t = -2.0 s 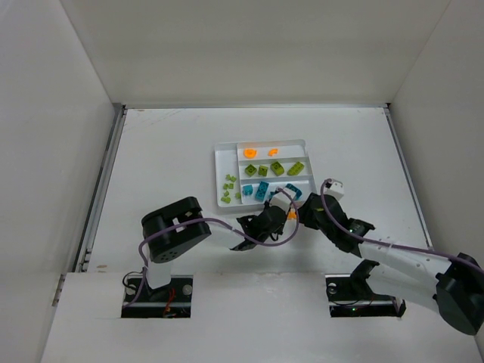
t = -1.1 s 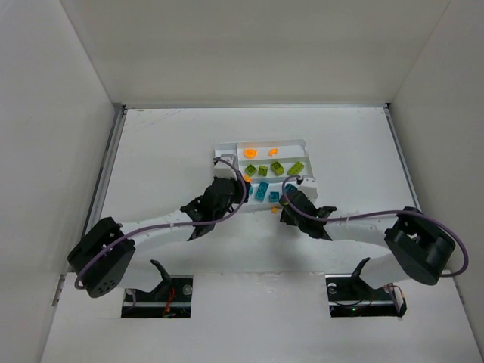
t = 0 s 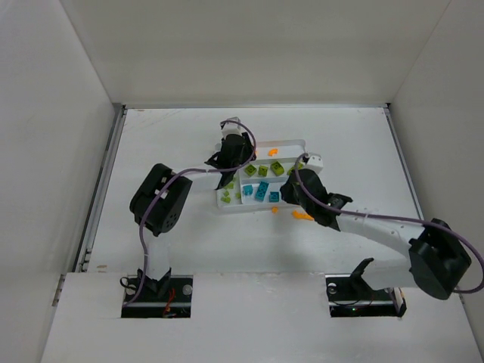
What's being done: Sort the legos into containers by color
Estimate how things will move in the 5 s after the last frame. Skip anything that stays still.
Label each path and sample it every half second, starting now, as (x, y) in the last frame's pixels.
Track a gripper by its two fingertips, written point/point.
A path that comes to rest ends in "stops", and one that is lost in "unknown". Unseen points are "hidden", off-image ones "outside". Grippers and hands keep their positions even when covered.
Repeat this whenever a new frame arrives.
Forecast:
robot's left gripper: (245, 150)/(253, 149) (244, 178)/(252, 177) (257, 209)/(267, 211) (266, 216)/(277, 220) (268, 209)/(280, 214) (272, 208)/(278, 210) (265, 209)/(269, 210) (252, 196)/(256, 196) (246, 168)/(250, 168) (249, 165)/(253, 165) (251, 156)/(255, 156)
robot's right gripper: (282, 188)/(285, 189) (270, 153)/(272, 153) (268, 146)/(273, 148) (282, 157)/(289, 158) (301, 195)/(304, 196) (300, 203)/(306, 205) (295, 209)/(304, 211) (281, 214)/(292, 215) (277, 224)/(292, 224) (288, 225)/(303, 229) (285, 222)/(295, 225)

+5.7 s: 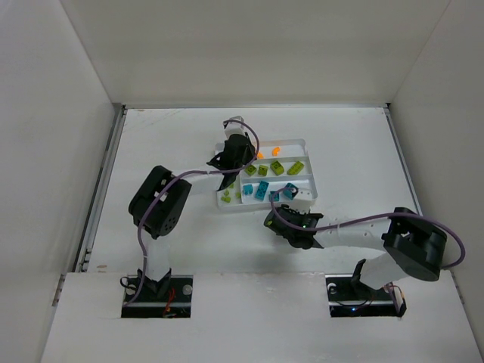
curved orange lego: hidden hidden (287, 220) (288, 182) hidden (281, 150) stops
robot's left gripper: (250, 148)/(253, 148) (250, 149)/(255, 149) (244, 151)/(255, 150) (245, 166)/(255, 166) (270, 204)/(279, 207) (286, 215)/(295, 220) (299, 219)/(309, 225) (305, 215)/(316, 221) (305, 212)/(313, 216) (289, 214)/(296, 217) (268, 177)/(275, 178)
robot's right gripper: (283, 226)/(294, 227) (285, 226)/(289, 227) (285, 224)/(289, 224) (291, 179)/(295, 180) (289, 140)/(292, 141) (290, 142)/(295, 144) (315, 166)/(320, 169) (320, 182)/(329, 188) (322, 188)/(332, 195) (321, 203)/(330, 208) (315, 213)/(323, 216)

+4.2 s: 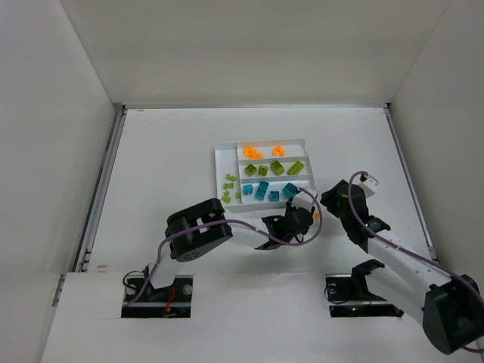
tiny square orange lego: (316, 216) hidden hidden hidden hidden hidden hidden (288, 146) stops
robot's left gripper: (300, 214)/(308, 218) (281, 197)/(289, 199) (261, 168)/(269, 168) (257, 152)/(261, 151) (264, 160)/(268, 159) (255, 163)/(260, 163) (237, 186)/(245, 185) (222, 177)/(232, 175) (193, 180)/(219, 171) (165, 188)/(190, 173) (169, 198)/(194, 185)
robot's right gripper: (323, 194)/(332, 200) (314, 209)/(324, 213) (315, 213)/(322, 216) (316, 213)/(319, 214) (316, 207)/(319, 208) (301, 170)/(304, 171) (292, 139)/(295, 140) (288, 136)/(296, 139) (306, 147)/(323, 154) (310, 170)/(332, 178) (301, 180)/(324, 187)

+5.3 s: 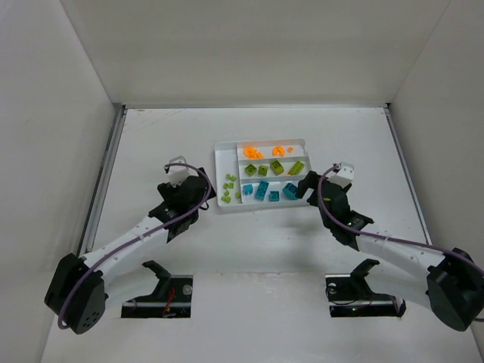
robot's left gripper: (180, 194)/(207, 184) (250, 176)/(260, 178) (284, 172)/(290, 175) (284, 177)/(290, 180) (285, 175)/(289, 177) (288, 167)/(291, 168) (283, 170)/(288, 172) (285, 168)/(292, 171) (276, 164)/(281, 167) (282, 148)/(288, 150) (264, 171)/(274, 173)
robot's right gripper: (300, 182)/(323, 188) (312, 183)/(315, 184) (314, 183)/(317, 184) (314, 185)/(318, 186) (314, 185)/(318, 186) (314, 185)/(317, 186) (314, 185)/(317, 186) (313, 185)/(317, 187) (314, 184)/(318, 186) (313, 186)/(317, 187) (311, 182)/(315, 183)

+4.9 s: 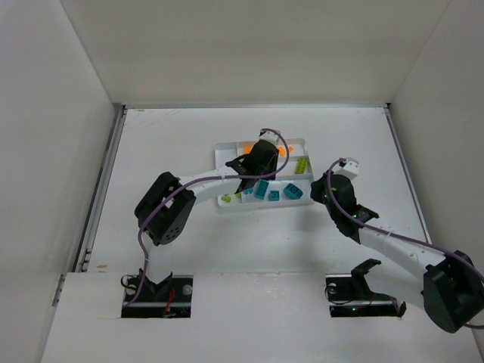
flat orange lego: (287, 175) (287, 175) (287, 175) (287, 175) (287, 175) (287, 175) (287, 175) (287, 175) (286, 174) (285, 173) (283, 163)
robot's left gripper: (268, 168)/(275, 170) (213, 164)/(241, 160) (183, 180)/(210, 171) (185, 184)/(212, 175) (192, 187)/(219, 178) (213, 187)/(241, 185) (223, 190)/(239, 190) (224, 193)/(240, 193) (224, 191)/(240, 191) stops
robot's right gripper: (313, 183)/(314, 183) (315, 176)/(336, 185) (313, 183)/(336, 191) (309, 187)/(331, 194) (303, 192)/(326, 198) (292, 167)/(293, 167) (277, 168)/(294, 167) (278, 172)/(293, 171) (278, 175)/(295, 173) (280, 175)/(288, 174) (281, 159)/(289, 159)

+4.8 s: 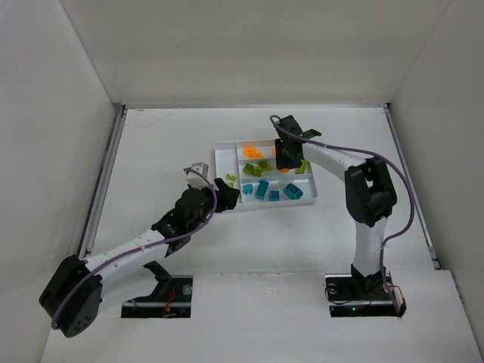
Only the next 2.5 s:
flat orange lego: (284, 170) (281, 155) (279, 152) stops
robot's left gripper: (221, 191)/(238, 190) (221, 191)/(238, 190) (208, 190)/(232, 187) (185, 197)/(209, 187) (161, 205)/(186, 190) (143, 211)/(167, 193)
robot's right gripper: (281, 169)/(289, 168) (275, 149)/(283, 149) (269, 145)/(284, 147) (294, 151)/(317, 157) (314, 179)/(335, 188) (315, 177)/(334, 187)

